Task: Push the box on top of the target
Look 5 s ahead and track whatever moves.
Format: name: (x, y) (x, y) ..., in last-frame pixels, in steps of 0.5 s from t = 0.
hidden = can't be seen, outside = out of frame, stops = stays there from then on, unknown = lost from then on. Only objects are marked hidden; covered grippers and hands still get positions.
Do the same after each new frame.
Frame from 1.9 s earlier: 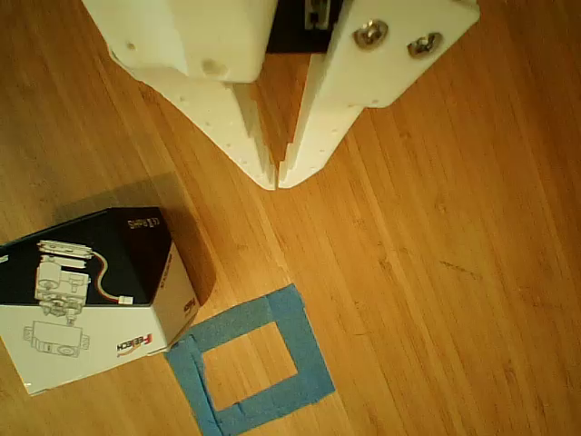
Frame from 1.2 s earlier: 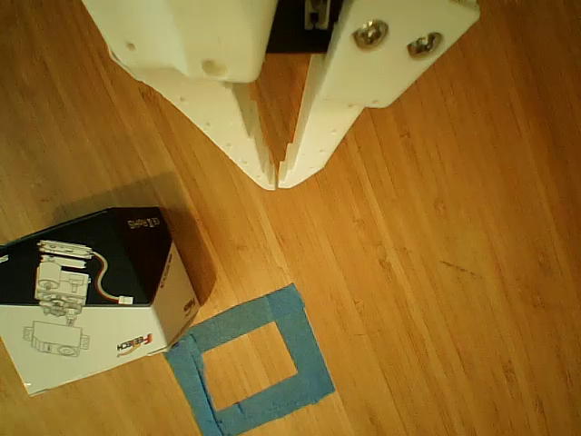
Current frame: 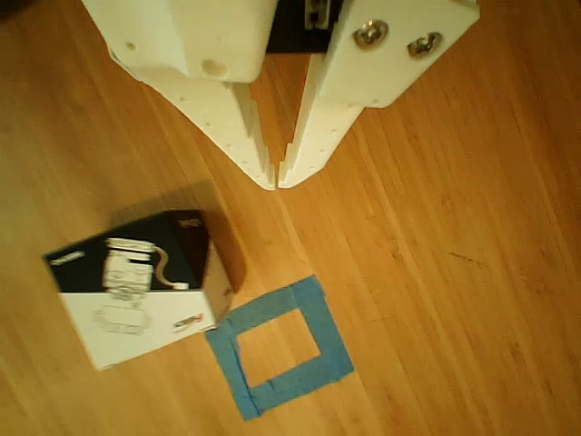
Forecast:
black and white servo box: (140, 285) (198, 296) (256, 306) (271, 294) (287, 269) (281, 259) (267, 254) (291, 259) (298, 261) (326, 293) (282, 252)

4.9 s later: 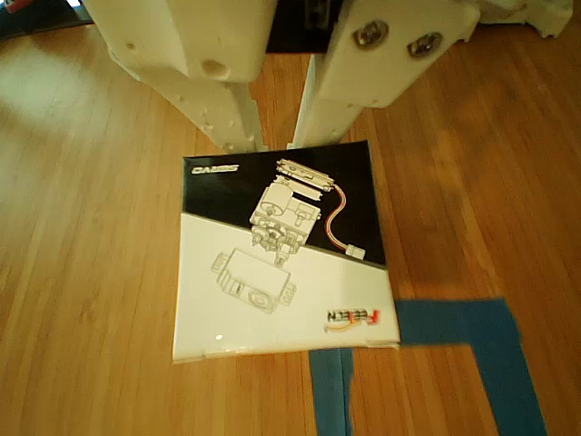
black and white servo box: (283, 252) (277, 252) (276, 252) (280, 251) (276, 249) (310, 241) (344, 234) (379, 226) (330, 181) (306, 155) (289, 123)

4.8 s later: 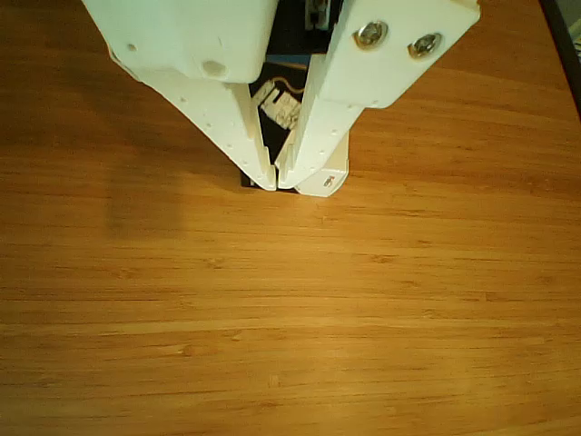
black and white servo box: (296, 134) (279, 106) (271, 86) (291, 96) (286, 100) (283, 102) (284, 106) (291, 120) (287, 175) (271, 253) (258, 307)

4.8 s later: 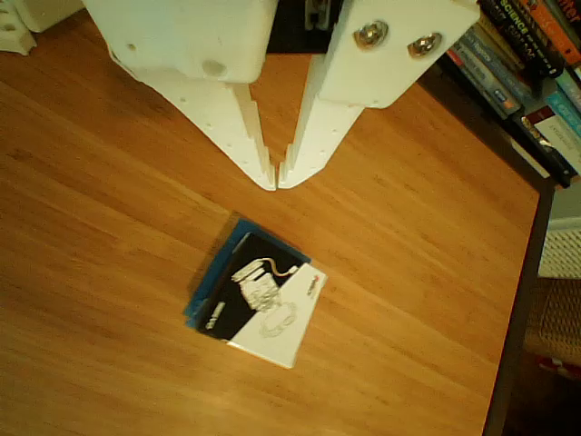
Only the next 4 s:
black and white servo box: (261, 299) (254, 319) (246, 338) (238, 358) (232, 356) (213, 368) (210, 393) stops

